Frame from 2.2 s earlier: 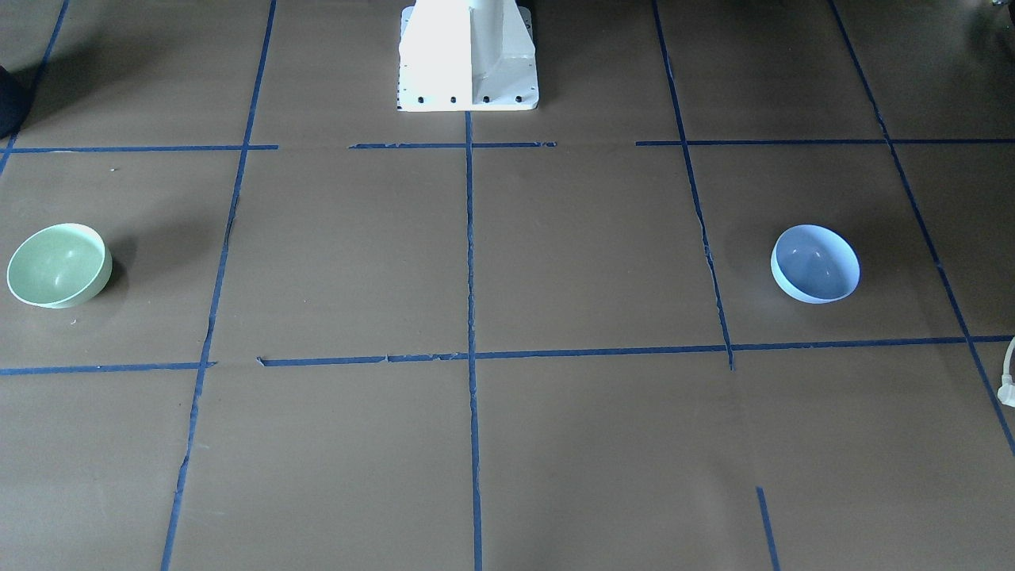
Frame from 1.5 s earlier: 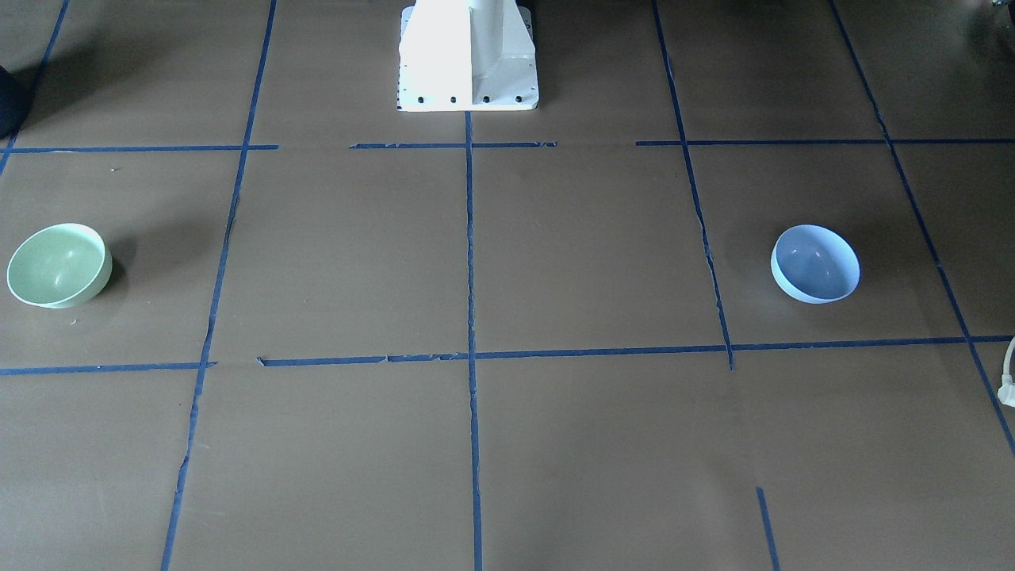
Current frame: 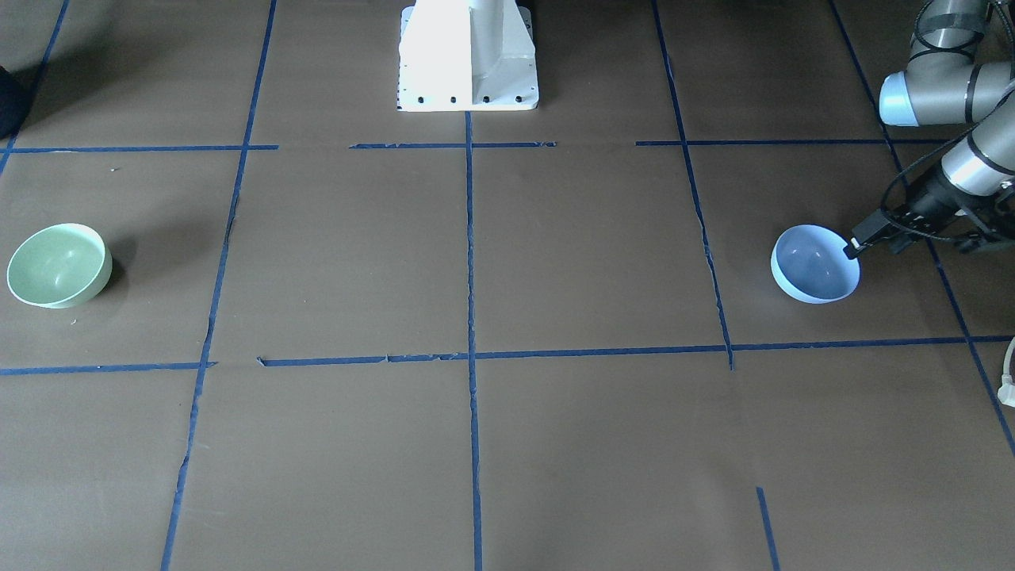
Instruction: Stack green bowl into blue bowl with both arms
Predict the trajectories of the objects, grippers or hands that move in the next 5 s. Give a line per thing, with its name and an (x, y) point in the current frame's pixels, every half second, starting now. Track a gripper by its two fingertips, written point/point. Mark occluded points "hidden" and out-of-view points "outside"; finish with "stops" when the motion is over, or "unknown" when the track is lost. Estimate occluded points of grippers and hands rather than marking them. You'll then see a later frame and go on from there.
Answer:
blue bowl: (815, 263) (810, 260) (772, 255) (661, 247) (550, 240) (505, 245) (479, 254) (466, 259) stops
robot's left gripper: (886, 250)/(845, 255) (848, 257)/(813, 261) (823, 253)/(821, 253) (781, 252)/(778, 252) (590, 239)/(587, 239) (503, 240)/(500, 241) (499, 252)/(496, 253) (531, 252)/(494, 262) (599, 219)/(548, 236) (663, 175)/(609, 187) (676, 168)/(622, 181)
robot's right gripper: outside outside outside outside outside outside outside outside outside (9, 249)/outside (45, 260)/outside

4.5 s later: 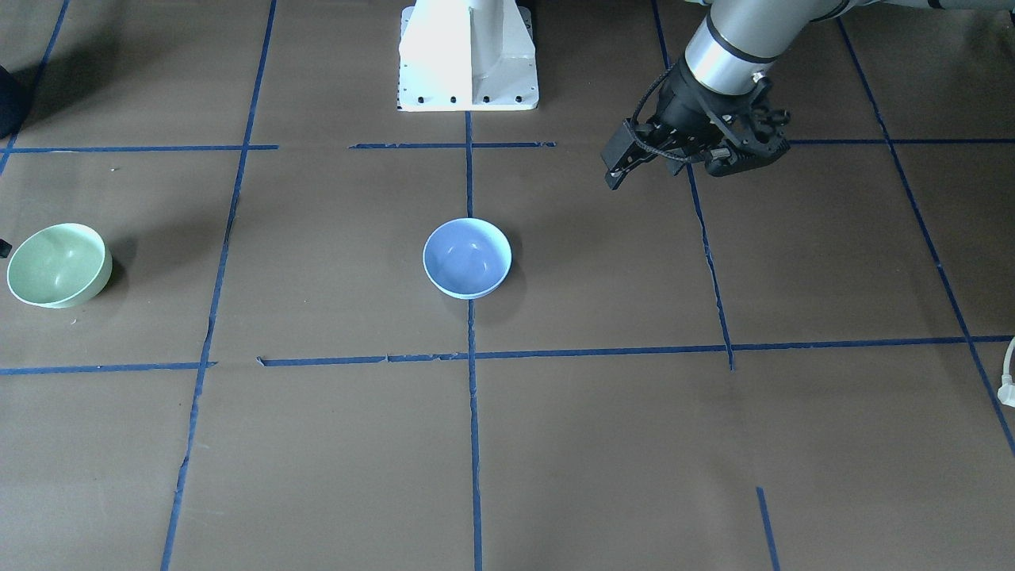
green bowl: (59, 265) (59, 265) (60, 265) (73, 268) (122, 268) (269, 250) (423, 231) (469, 241) (465, 252) stops
robot's left gripper: (663, 175)/(608, 188) (676, 168)/(622, 181) (682, 171)/(628, 185) (703, 176)/(649, 190) (784, 180)/(727, 189) (890, 185)/(827, 185) (914, 194)/(851, 195) (917, 197)/(854, 198) (918, 197)/(856, 199) (918, 198)/(856, 200) (921, 209)/(857, 209)
robot's right gripper: (9, 248)/outside (45, 260)/outside (53, 273)/(20, 274) (48, 275)/(45, 275) (89, 275)/(87, 276) (254, 267)/(252, 267) (393, 242)/(391, 243) (437, 253)/(435, 253) (448, 251)/(432, 255) (438, 239)/(388, 247) (345, 246)/(284, 248)

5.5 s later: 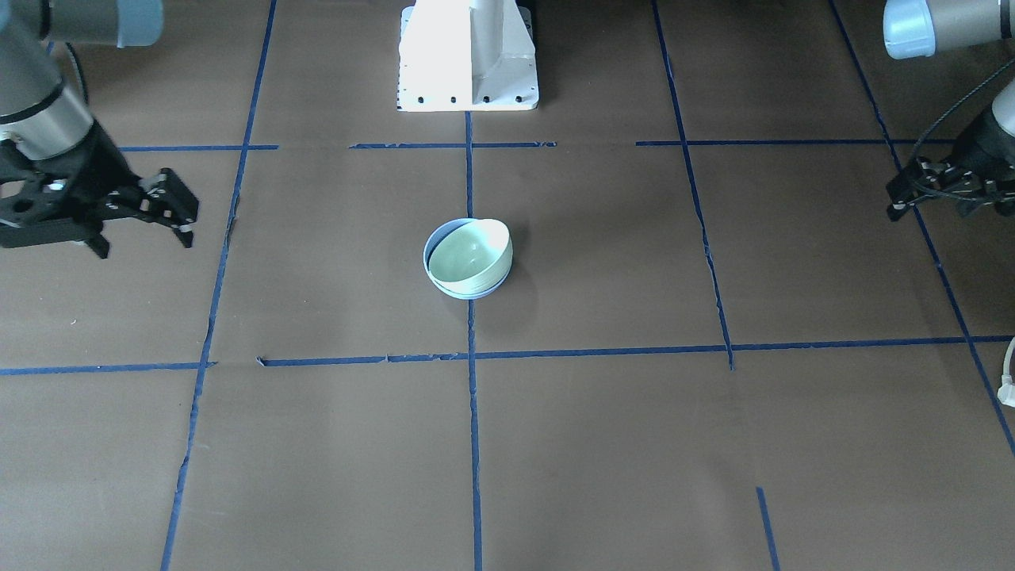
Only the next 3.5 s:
robot's left gripper: (953, 213)/(888, 216) outside/(975, 202) outside outside outside stops
robot's right gripper: (187, 241)/(111, 251) outside outside outside outside outside stops

